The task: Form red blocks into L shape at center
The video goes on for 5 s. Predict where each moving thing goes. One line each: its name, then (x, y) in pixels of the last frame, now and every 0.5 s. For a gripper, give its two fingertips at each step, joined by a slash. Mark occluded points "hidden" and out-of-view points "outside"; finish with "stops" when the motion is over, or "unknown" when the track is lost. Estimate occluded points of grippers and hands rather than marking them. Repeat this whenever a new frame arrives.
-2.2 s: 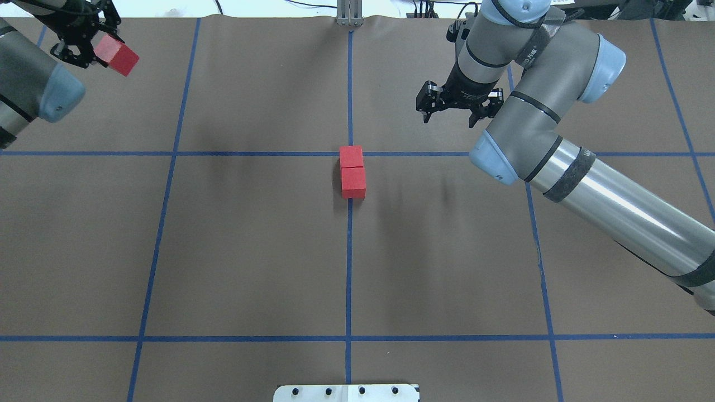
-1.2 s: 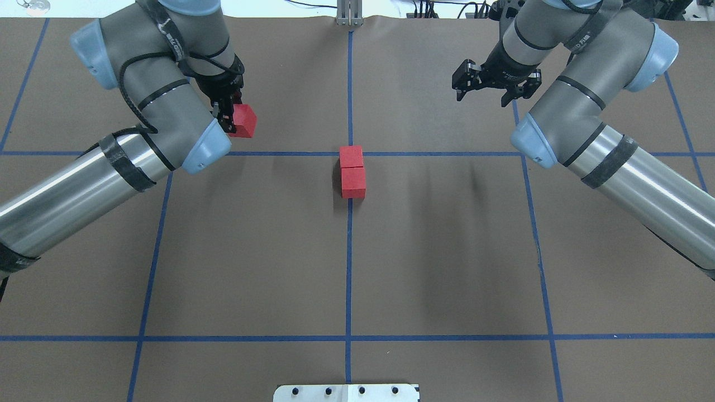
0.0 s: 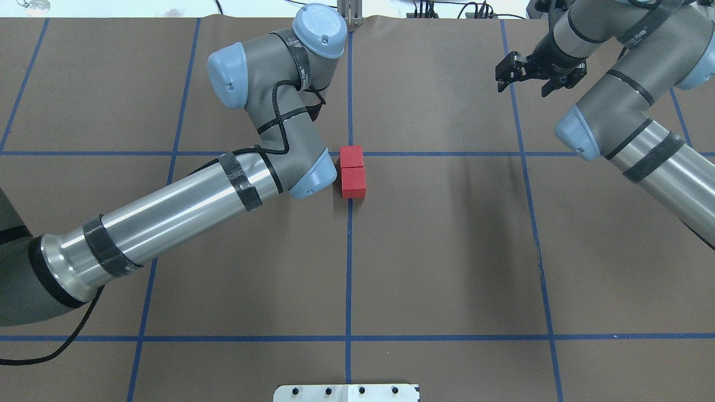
robot's left gripper: (288, 153)/(290, 133) (303, 158)/(303, 138) (311, 166)/(312, 146) (316, 167)/(316, 147) (319, 168)/(320, 148) stops
robot's right gripper: (500, 89)/(540, 94) (514, 87)/(554, 91) (516, 87)/(556, 91) (516, 87)/(556, 91) (516, 87)/(556, 91) (516, 87)/(556, 91) (516, 87)/(556, 91) (516, 87)/(556, 91) (517, 86)/(557, 90) stops

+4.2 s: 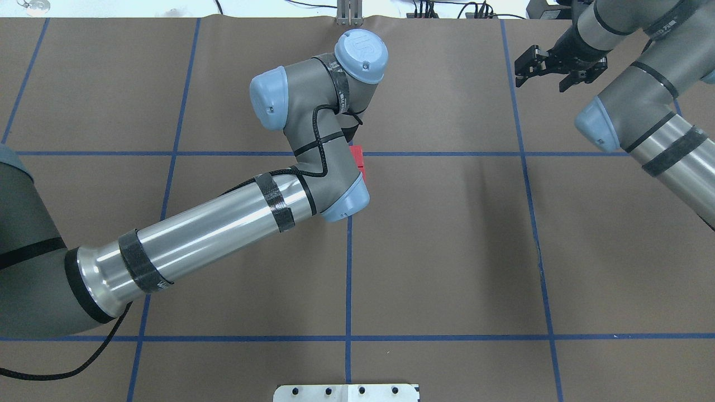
robot's left gripper: (323, 171)/(324, 151) (323, 171)/(324, 150) (323, 171)/(324, 151) (325, 173)/(326, 153) (326, 173)/(327, 153) (325, 173)/(326, 153) (325, 177)/(327, 149) (327, 171)/(329, 136) (301, 126)/(310, 88) (201, 92)/(233, 63) (24, 34)/(81, 29)
robot's right gripper: (518, 85)/(558, 89) (519, 82)/(559, 87) (520, 82)/(560, 87) (521, 82)/(560, 87) (521, 82)/(561, 87) (521, 82)/(561, 87) (521, 82)/(561, 87) (522, 81)/(562, 86) (528, 74)/(568, 80) (543, 69)/(584, 73) (596, 70)/(637, 70)

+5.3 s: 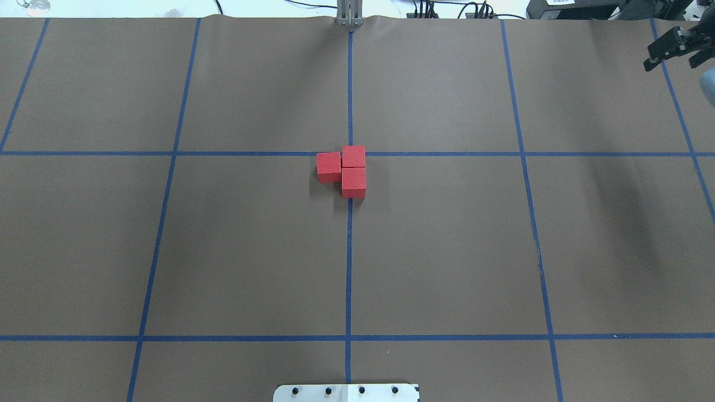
robot's right gripper: (648, 68)/(690, 66) outside outside outside outside outside outside stops

